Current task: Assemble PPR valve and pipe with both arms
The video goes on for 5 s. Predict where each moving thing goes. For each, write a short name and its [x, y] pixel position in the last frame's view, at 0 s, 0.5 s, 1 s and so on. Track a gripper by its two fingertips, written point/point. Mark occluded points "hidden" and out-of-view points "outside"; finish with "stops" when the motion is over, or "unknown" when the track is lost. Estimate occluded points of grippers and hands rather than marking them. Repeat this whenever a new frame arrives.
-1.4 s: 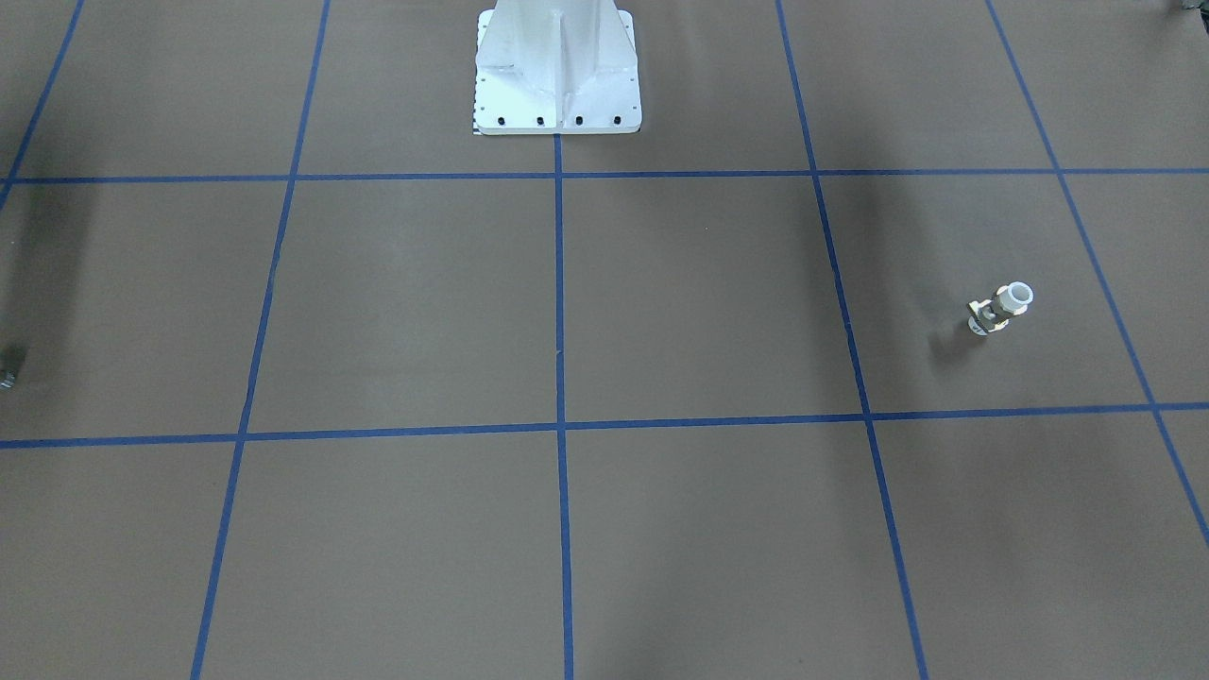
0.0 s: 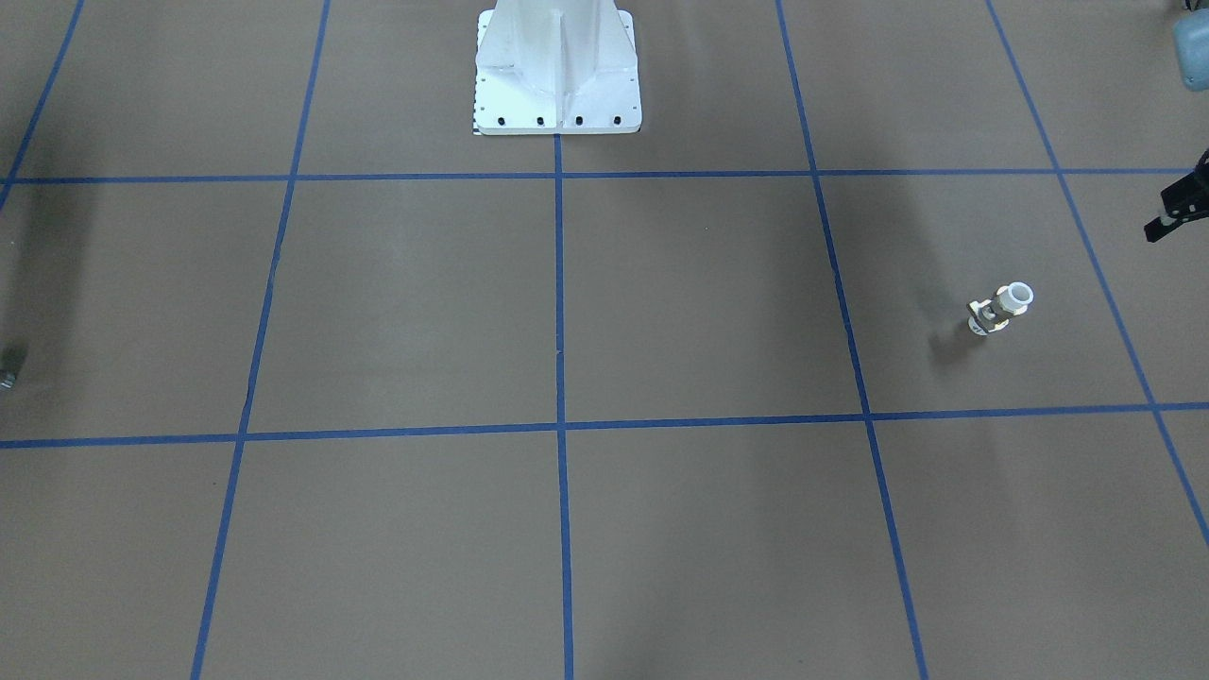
white PPR valve: [999, 310] [999, 310] [999, 310] [999, 310] [999, 310] [999, 310] [999, 310] [993, 308] [981, 305] [968, 302] [962, 300]
robot's left gripper: outside/[1152, 237] [1149, 272]/[1081, 258] [1088, 281]/[1021, 274] [1066, 285]/[999, 280] [1048, 293]/[983, 286] [1046, 296]/[983, 290] [1044, 307]/[983, 301] [1040, 311]/[984, 305] [1023, 309]/[988, 306] [1013, 301]/[980, 299] [912, 289]/[874, 288]

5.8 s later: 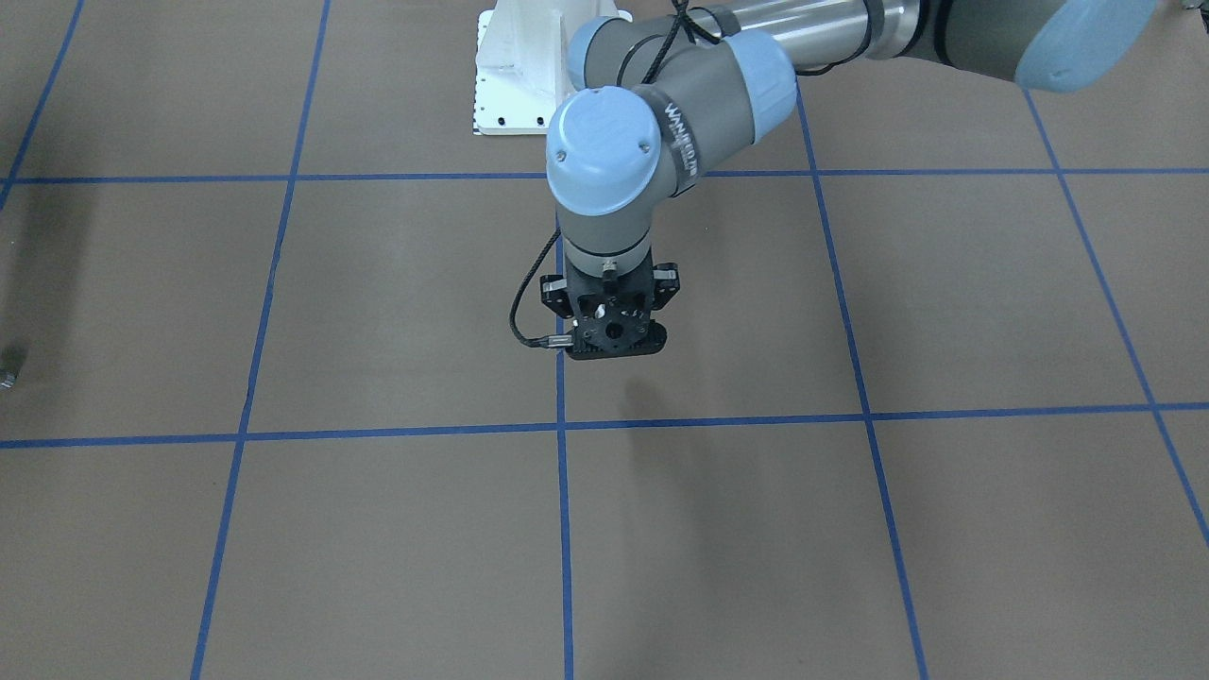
robot's left gripper: [633, 317]/[595, 320] [591, 335]/[556, 337] [575, 340]/[540, 341] [571, 340]/[536, 341] [575, 344]/[541, 345] [581, 344]/[531, 344] [586, 342]/[515, 342] [711, 350]/[635, 344] [1002, 330]/[922, 312] [1116, 303]/[1038, 285] [1116, 302]/[1038, 284]

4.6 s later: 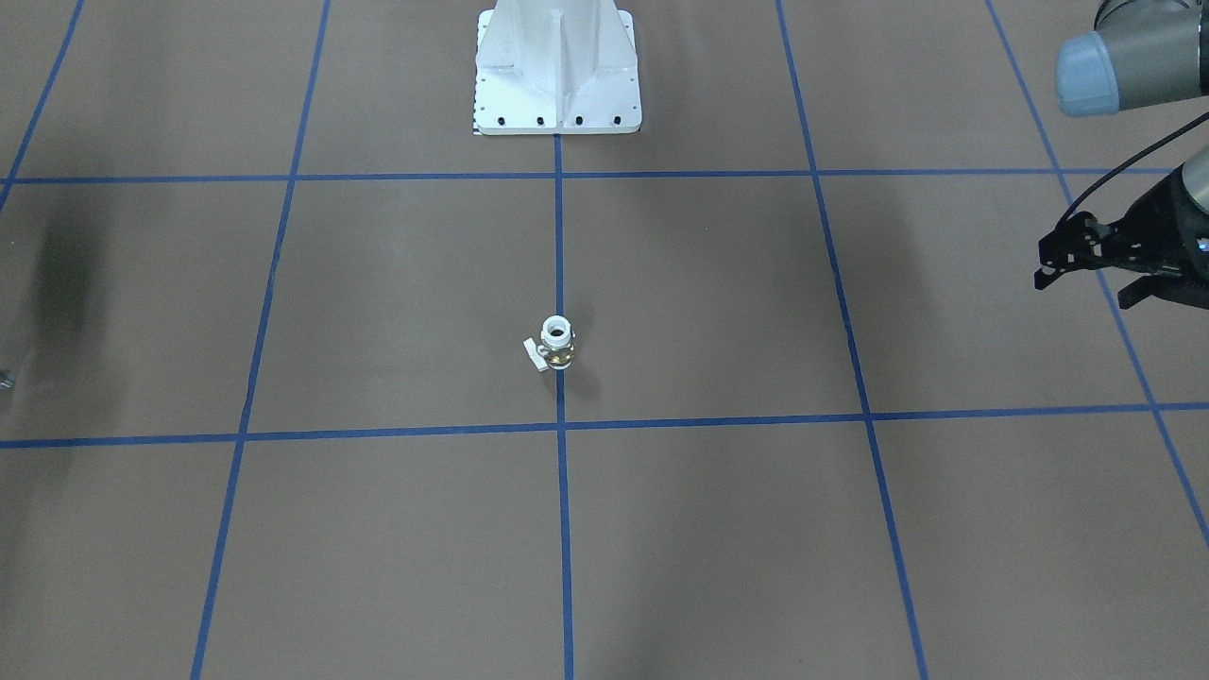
small metal pipe fitting: [6, 380] [6, 380] [6, 380] [6, 380] [6, 380] [6, 380] hidden hidden hidden hidden [495, 314]
robot's right gripper: outside [11, 368]/outside [21, 360]/outside [15, 358]/outside [11, 364]/outside [5, 365]/outside [2, 362]/outside outside outside [137, 344]/[107, 347] [442, 302]/[416, 301]

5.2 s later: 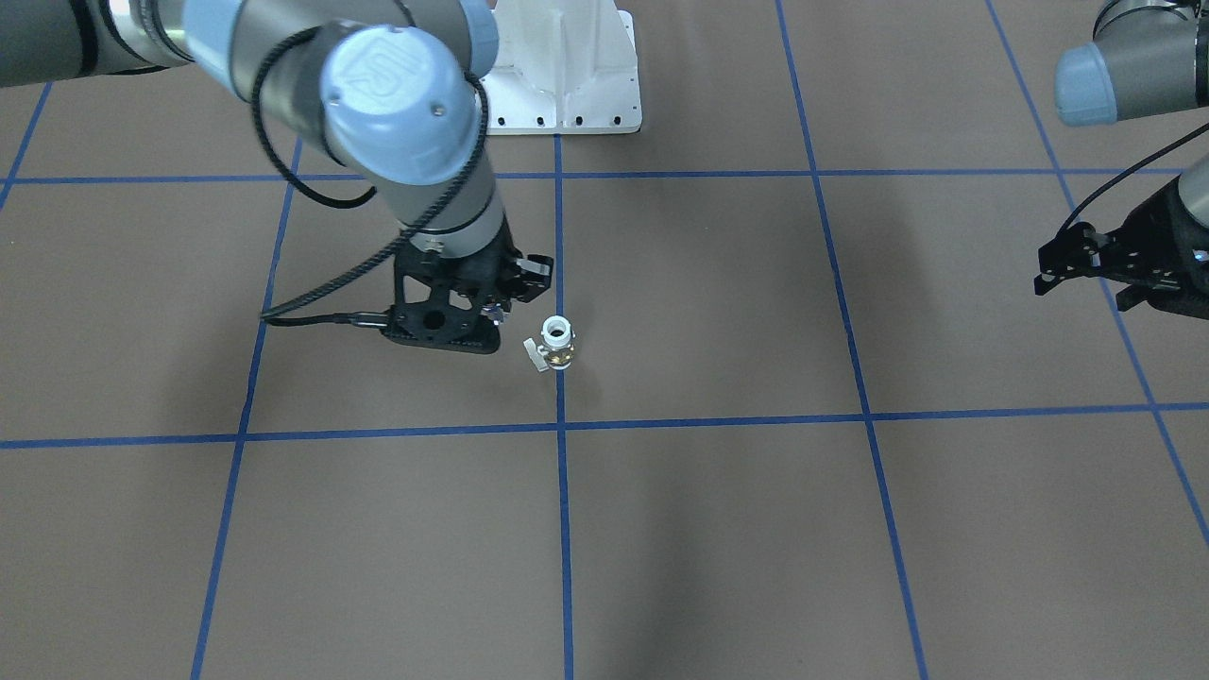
robot's right gripper: [501, 302]/[476, 300] [567, 299]/[544, 296] [577, 300]/[555, 297] [568, 308]/[546, 305] [567, 320]/[545, 317] stops

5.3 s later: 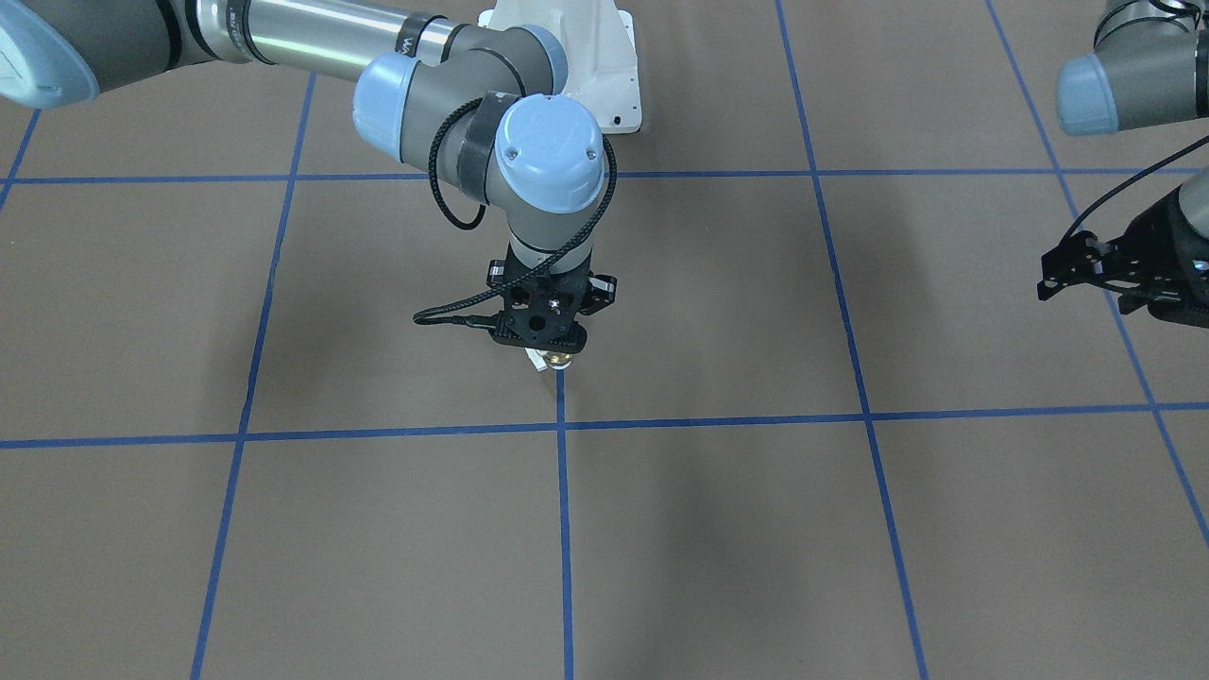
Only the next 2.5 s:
white PPR valve: [553, 344] [553, 344] [554, 345] [558, 351] [569, 372] [579, 392]
robot's right gripper: [562, 317]/[541, 314] [566, 322]/[545, 319] [571, 325]/[550, 323] [587, 324]/[534, 318] stops

